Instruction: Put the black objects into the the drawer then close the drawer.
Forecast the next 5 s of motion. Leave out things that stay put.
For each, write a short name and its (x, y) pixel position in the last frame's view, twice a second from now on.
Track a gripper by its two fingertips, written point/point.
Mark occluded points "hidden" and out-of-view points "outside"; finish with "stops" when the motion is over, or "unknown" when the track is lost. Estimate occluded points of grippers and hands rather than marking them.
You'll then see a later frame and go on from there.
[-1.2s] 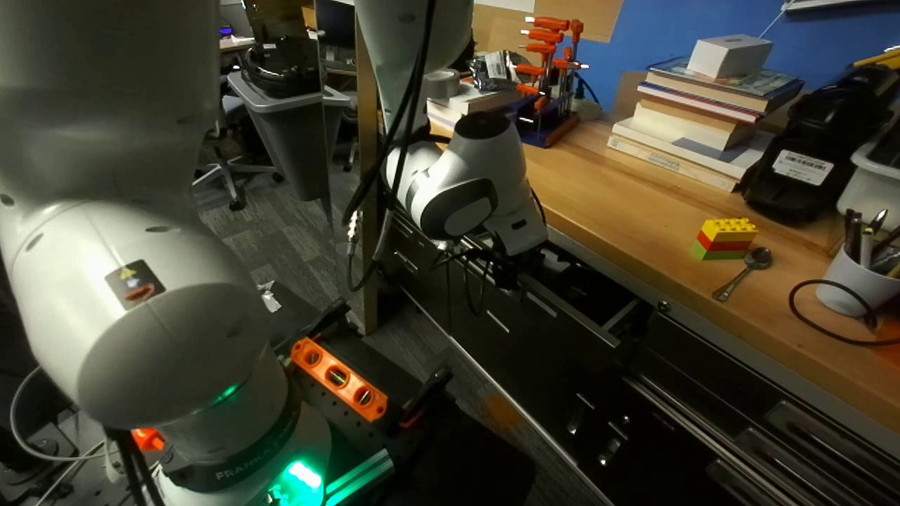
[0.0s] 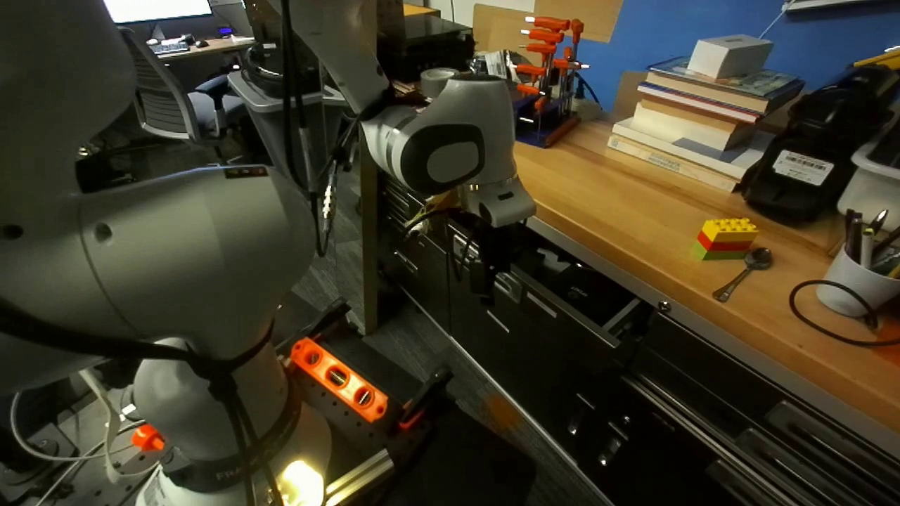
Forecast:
black drawer with metal handle: (548, 294) (548, 294) (548, 294) (548, 294) (551, 292) (559, 285) (564, 281) stops
gripper: (489, 302)/(503, 272) (455, 298)/(471, 278) (427, 311)/(443, 296) (433, 320)/(448, 302) (451, 315)/(469, 295) (467, 295)/(485, 274) (477, 283)/(493, 260) (482, 283)/(491, 258) (485, 256)/(479, 230) (478, 211)/(452, 183) (493, 169)/(443, 144)

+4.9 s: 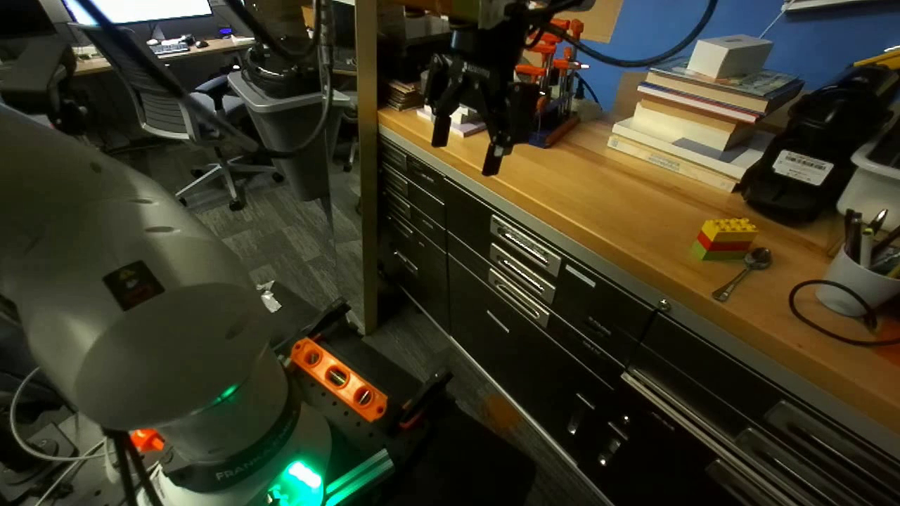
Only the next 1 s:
gripper: (491, 175)/(443, 150) (500, 126)/(435, 107) (498, 112)/(429, 96)

